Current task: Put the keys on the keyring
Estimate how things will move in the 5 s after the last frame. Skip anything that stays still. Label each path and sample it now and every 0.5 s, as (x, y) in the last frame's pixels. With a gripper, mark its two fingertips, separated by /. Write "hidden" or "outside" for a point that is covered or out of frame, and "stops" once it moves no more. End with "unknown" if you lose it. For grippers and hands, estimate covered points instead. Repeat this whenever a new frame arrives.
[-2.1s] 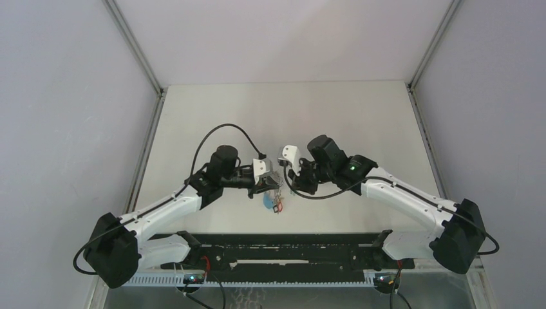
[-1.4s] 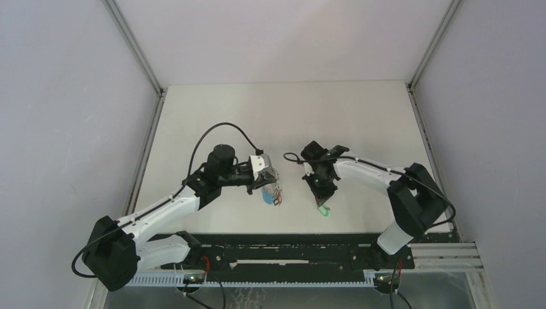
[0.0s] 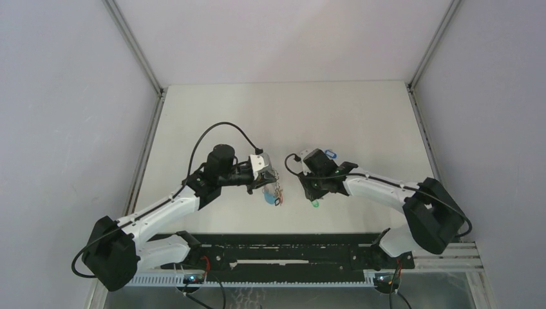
key with green tag: (316, 202) (315, 201) (315, 201) (315, 201) (315, 201) (315, 201) (315, 201) (315, 201) hidden (300, 181) (292, 184)
robot's right gripper: (307, 196)/(312, 193) (305, 190)/(309, 188) (309, 194)/(311, 192) (310, 193)/(312, 191) (310, 193)/(312, 191) (310, 194)/(311, 193) (311, 195)/(312, 194) (311, 194)/(311, 194) (309, 183)/(309, 182) (299, 176)/(300, 176) (291, 182)/(291, 181)

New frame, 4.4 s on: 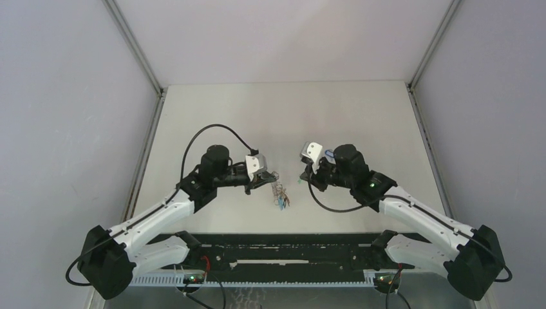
key with green tag: (301, 180) (293, 184) (290, 184) (287, 184) (285, 184) (285, 184) (284, 184) (284, 183) (283, 183) (281, 183) hidden
robot's right gripper: (301, 176)/(301, 176) (292, 181)/(292, 181) (286, 186)/(286, 186) (285, 185)/(285, 185) (285, 186)/(285, 186) (284, 186)/(284, 186) stops

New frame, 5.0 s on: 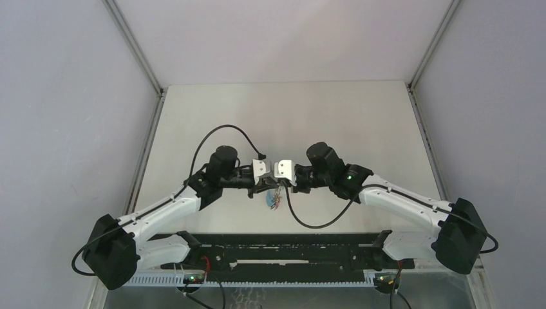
robot's left gripper: (279, 186)/(279, 186) (280, 185)/(280, 185) (280, 185)/(280, 185) (280, 185)/(280, 185) (280, 185)/(280, 185) (280, 185)/(280, 185) (279, 185)/(279, 185) (279, 179)/(279, 179) stops
robot's right gripper: (281, 185)/(281, 184) (277, 185)/(277, 182) (281, 184)/(281, 178) (285, 183)/(285, 178) (284, 185)/(284, 181) (284, 183)/(284, 183) (283, 184)/(283, 183) (283, 182)/(283, 182) (284, 183)/(284, 182) (290, 181)/(290, 177) (287, 178)/(287, 174)

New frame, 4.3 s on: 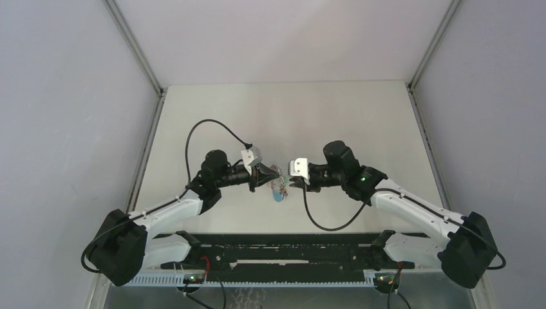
robot's right gripper: (289, 185)/(289, 181) (288, 175)/(288, 171) (286, 178)/(286, 174) (284, 174)/(284, 169) (282, 175)/(281, 172) (281, 176)/(280, 175) (281, 175)/(281, 175) (280, 177)/(280, 177) (278, 179)/(278, 179) (286, 177)/(286, 172) (285, 177)/(285, 173)

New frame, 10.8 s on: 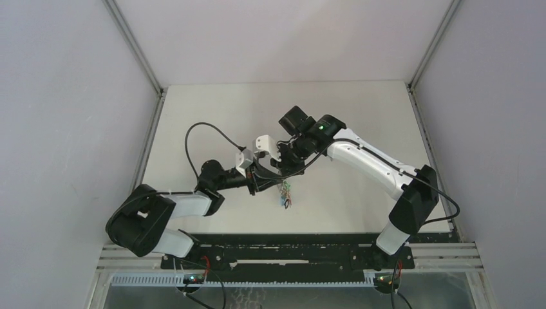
robot's right gripper: (283, 177)/(283, 177) (281, 178)/(281, 178) (291, 175)/(291, 169) (287, 175)/(286, 170) (285, 177)/(285, 173) (285, 177)/(285, 177) (285, 180)/(285, 180) (286, 182)/(286, 182) (286, 183)/(286, 183) (287, 181)/(287, 177) (291, 178)/(297, 164)

